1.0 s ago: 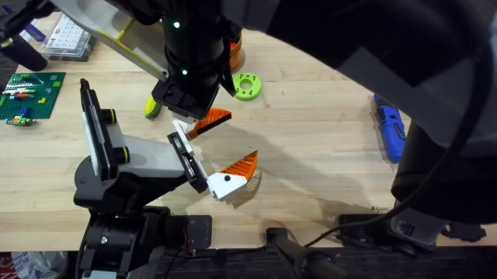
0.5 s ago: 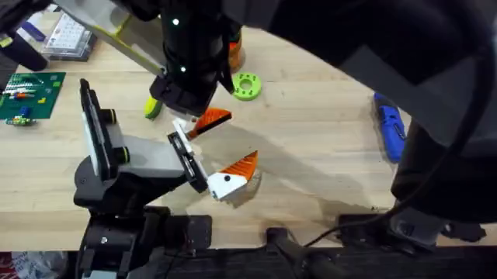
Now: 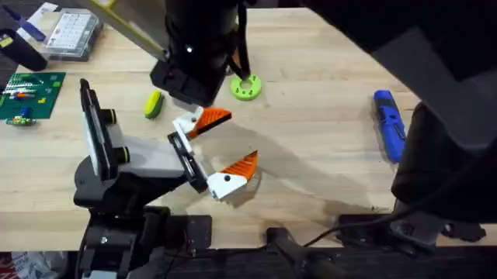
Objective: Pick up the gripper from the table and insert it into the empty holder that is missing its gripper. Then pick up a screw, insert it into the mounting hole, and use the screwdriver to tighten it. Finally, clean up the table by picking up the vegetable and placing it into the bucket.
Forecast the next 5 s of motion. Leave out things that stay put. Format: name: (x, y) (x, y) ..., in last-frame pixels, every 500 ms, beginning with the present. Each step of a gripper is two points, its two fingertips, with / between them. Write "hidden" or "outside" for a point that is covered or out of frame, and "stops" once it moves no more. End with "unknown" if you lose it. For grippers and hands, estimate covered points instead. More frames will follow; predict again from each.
right gripper: (203, 68)/(207, 64) (200, 82)/(203, 78) (197, 88)/(200, 83) (194, 90)/(197, 85) stops

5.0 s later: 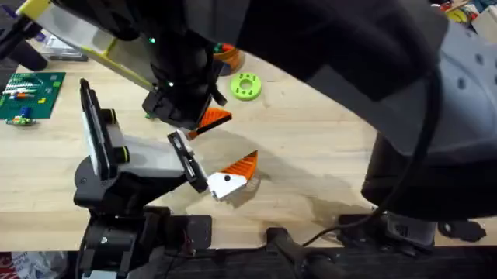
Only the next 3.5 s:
left gripper: (231, 115)/(257, 150) (231, 115)/(257, 150) (231, 115)/(257, 150) (231, 115)/(257, 150) (231, 115)/(257, 150) (232, 117)/(255, 146) (236, 121)/(251, 141) (242, 129)/(244, 133)
right gripper: (193, 89)/(196, 84) (193, 89)/(196, 84) (190, 94)/(199, 81) (182, 115)/(217, 61) stops

